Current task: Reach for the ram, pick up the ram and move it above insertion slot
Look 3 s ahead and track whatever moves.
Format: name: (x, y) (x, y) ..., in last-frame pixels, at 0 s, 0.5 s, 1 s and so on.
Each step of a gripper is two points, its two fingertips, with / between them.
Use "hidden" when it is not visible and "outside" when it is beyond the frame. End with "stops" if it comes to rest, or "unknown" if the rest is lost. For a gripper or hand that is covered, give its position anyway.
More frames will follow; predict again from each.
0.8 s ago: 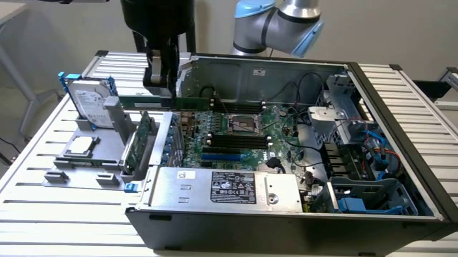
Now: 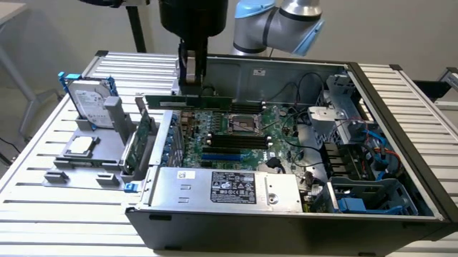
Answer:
green RAM stick: (188, 102) (199, 101) (211, 100) (222, 99) (230, 97) (236, 97) (242, 99)
gripper: (195, 103)/(195, 104) (208, 102)/(208, 103) (219, 100)/(219, 102) (228, 99)/(228, 100) (235, 97)/(235, 98) (241, 96)/(242, 97) (247, 98)/(248, 100)

